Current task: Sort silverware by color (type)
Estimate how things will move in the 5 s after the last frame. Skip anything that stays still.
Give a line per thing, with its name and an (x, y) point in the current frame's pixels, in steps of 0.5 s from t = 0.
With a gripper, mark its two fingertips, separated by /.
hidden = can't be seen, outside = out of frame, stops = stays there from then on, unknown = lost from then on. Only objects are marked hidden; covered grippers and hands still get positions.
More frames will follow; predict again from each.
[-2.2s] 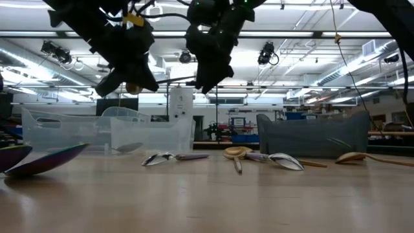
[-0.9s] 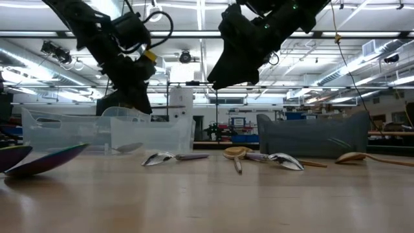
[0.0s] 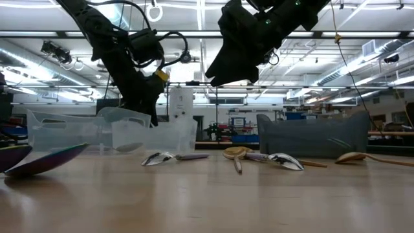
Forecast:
iridescent spoon: (36, 162) (36, 162) (36, 162) (36, 162) (36, 162) (36, 162) (36, 162) (36, 162) (37, 162) (40, 162) (58, 133)
robot's left gripper: (156, 125)/(152, 129) (164, 102)/(161, 109) (169, 74)/(167, 79) (124, 88)/(115, 88) (34, 131)/(5, 129) (16, 137)/outside outside outside outside outside (26, 140)/(24, 141)
robot's right gripper: (207, 75)/(212, 84) (211, 79)/(216, 88) (217, 73)/(223, 79) (230, 72)/(237, 82) (226, 68)/(233, 77) (219, 62)/(226, 70) (216, 64)/(223, 71) (212, 67)/(220, 74) (202, 75)/(209, 82) (203, 75)/(209, 82) (216, 40)/(221, 49)

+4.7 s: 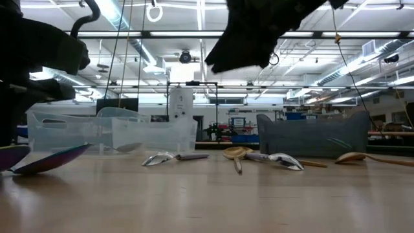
iridescent spoon: (38, 161) (71, 115) (105, 69) (141, 42) (171, 23) (191, 8) (193, 10) (194, 13) (206, 25) (220, 36) (233, 39)
robot's left gripper: outside (47, 124)/(45, 124) (111, 67)/(110, 67) (151, 40)/(151, 40) outside outside outside outside (210, 28)/(209, 29) (219, 43)/(218, 45) (233, 45)/(232, 47)
robot's right gripper: (207, 64)/(213, 73) (217, 41)/(222, 49) (218, 37)/(222, 46) (216, 33)/(221, 42) (204, 3)/(208, 14) outside outside outside (218, 18)/(224, 36) (212, 39)/(220, 55) (210, 46)/(218, 61)

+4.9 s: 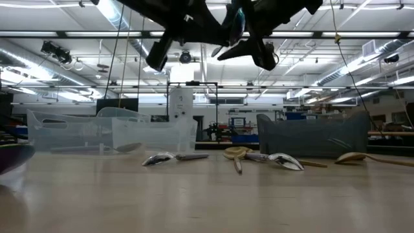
iridescent spoon: (231, 36) (240, 53) (250, 70) (272, 79) (294, 94) (313, 108) (320, 120) (320, 129) (318, 143) stops
robot's left gripper: (231, 41)/(230, 43) (236, 49)/(235, 51) (237, 44)/(234, 52) (237, 29)/(233, 39) (221, 49)/(215, 48) (212, 47)/(206, 40) (209, 44)/(204, 35) (216, 51)/(212, 44) (213, 41)/(208, 35) (163, 50)/(155, 44) (79, 106)/(61, 99)
robot's right gripper: (211, 43)/(219, 58) (212, 53)/(219, 65) (217, 61)/(217, 62) (241, 77)/(242, 78) (260, 88)/(261, 89) (284, 108)/(284, 108) (290, 120)/(291, 120) (287, 122)/(290, 123) (281, 117)/(288, 119) (264, 94)/(270, 97) (261, 89)/(266, 90)

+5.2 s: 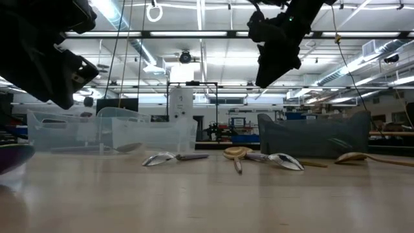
silver spoon with purple handle: (175, 158) (175, 158) (175, 158) (175, 158) (175, 158) (175, 158) (175, 157) (172, 157) (161, 157) (153, 157) (145, 152)
robot's left gripper: (69, 106)/(49, 99) (35, 114)/(8, 106) (66, 117)/(33, 108) (101, 125)/(80, 123) (153, 124)/(151, 124) (186, 138)/(190, 141) (179, 166)/(185, 170) (168, 175)/(169, 176) (161, 164)/(162, 164) (156, 163)/(157, 164) (155, 154)/(156, 155)
robot's right gripper: (257, 85)/(262, 87) (276, 102)/(280, 101) (234, 70)/(239, 74) (229, 53)/(233, 62) (231, 80)/(236, 88) (236, 89)/(240, 96) (239, 92)/(243, 98) (241, 88)/(245, 95) (242, 86)/(244, 93) (250, 76)/(250, 82) (263, 87)/(262, 93)

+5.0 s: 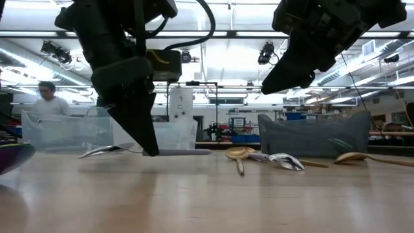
silver spoon with purple handle: (145, 152) (151, 145) (150, 102) (124, 66) (100, 62) (152, 18) (173, 12) (195, 6) (202, 2) (212, 3) (214, 4)
robot's left gripper: (155, 154)/(156, 155) (157, 152)/(158, 152) (161, 105)/(161, 103) (128, 69)/(126, 68) (104, 64)/(99, 65) (162, 17)/(160, 17) outside outside outside outside outside
robot's right gripper: (263, 87)/(262, 93) (264, 86)/(262, 93) (260, 68)/(259, 75) (261, 69)/(259, 75) (260, 66)/(258, 73) (226, 22)/(225, 26) outside outside outside outside outside

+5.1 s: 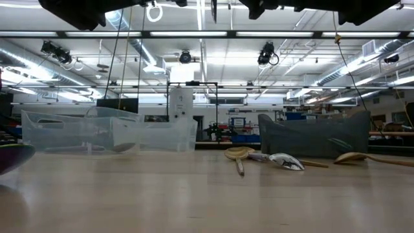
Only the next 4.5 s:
silver spoon with purple handle: (214, 5) (215, 10) (228, 50) (237, 69) (239, 74) (245, 71) (246, 71) (241, 72) (224, 87) (190, 96)
robot's left gripper: outside outside (201, 12)/(202, 13) (212, 43)/(207, 51) (229, 55)/(221, 65) (232, 66)/(220, 77) (233, 65)/(220, 76) (229, 68)/(226, 71) (212, 78)/(208, 81) (169, 86)/(165, 88)
robot's right gripper: outside outside (220, 49)/(221, 50) (234, 78)/(234, 81) (234, 79)/(235, 81) (238, 73)/(238, 76) (238, 73)/(238, 75) (236, 73)/(237, 78) (234, 59)/(235, 79) (230, 54)/(230, 74)

